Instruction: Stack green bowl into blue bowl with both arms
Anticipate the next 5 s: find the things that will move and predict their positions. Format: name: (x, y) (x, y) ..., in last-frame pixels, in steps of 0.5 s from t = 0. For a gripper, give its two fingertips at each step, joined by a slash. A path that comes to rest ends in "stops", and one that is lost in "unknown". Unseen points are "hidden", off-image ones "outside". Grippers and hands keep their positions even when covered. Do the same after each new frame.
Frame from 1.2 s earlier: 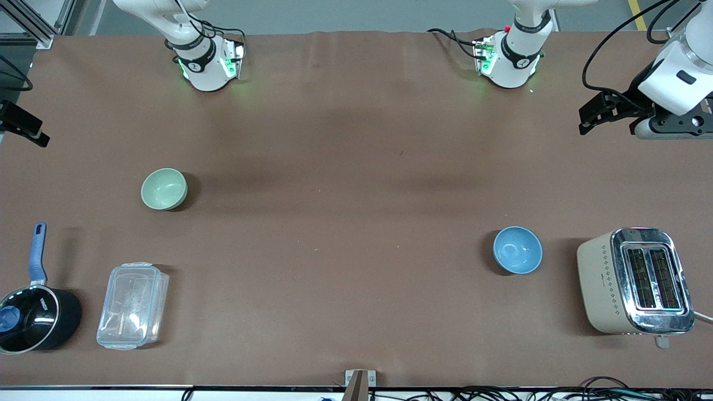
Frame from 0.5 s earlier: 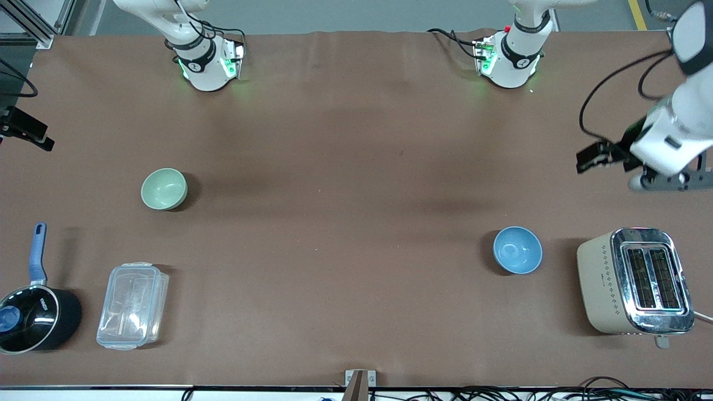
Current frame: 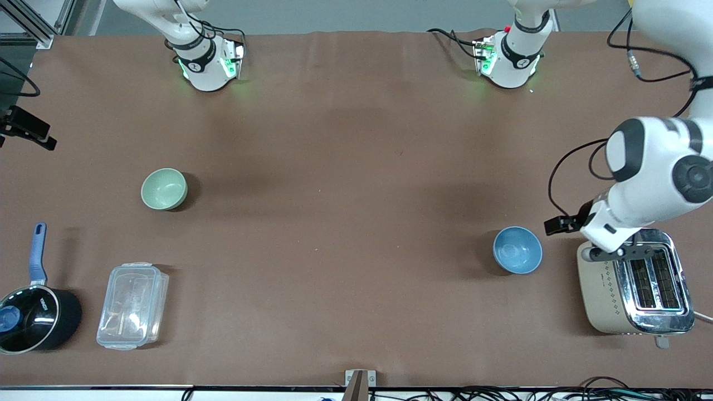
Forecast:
green bowl: (164, 189) (164, 189) (164, 189) (164, 189) (164, 189) (165, 190) (169, 190) (152, 191) (118, 187) (186, 198) (270, 209)
blue bowl: (517, 250) (517, 250) (517, 250) (499, 248) (448, 239) (365, 211) (342, 210) (343, 211) (351, 217) stops
robot's left gripper: (548, 232)/(583, 230) (532, 244)/(563, 243) (525, 249)/(543, 249) (530, 252)/(532, 252) (468, 240)/(470, 239) (380, 208)/(382, 208) (361, 208)/(362, 208) (364, 225)/(383, 224) (464, 253)/(503, 249) (562, 207)/(610, 206) (593, 157)/(643, 159)
robot's right gripper: (4, 143)/(52, 146) (11, 145)/(58, 148) (41, 165)/(79, 165) (92, 176)/(118, 178) (122, 180)/(145, 183) (147, 187)/(165, 188) (153, 192)/(157, 192) (140, 198)/(141, 198) (100, 192)/(102, 192) (168, 200)/(170, 200) (260, 208)/(261, 208)

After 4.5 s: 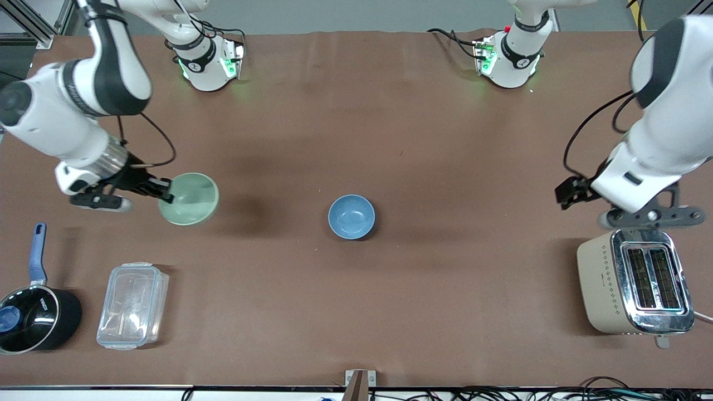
green bowl: (188, 198) (273, 210) (319, 214) (346, 215) stops
robot's left gripper: (564, 206)/(612, 204) (594, 156)/(644, 158) (601, 144)/(650, 146) (598, 145)/(647, 147) (592, 144)/(641, 147) stops
robot's right gripper: (171, 200)/(172, 200) (262, 208)/(263, 209) (304, 216)/(306, 216) (327, 208)/(328, 209) (332, 207)/(333, 207) (333, 209)/(334, 210) (330, 212)/(331, 213) (326, 211)/(334, 214) (306, 209)/(329, 218) (231, 208)/(263, 218) (137, 197)/(177, 206)

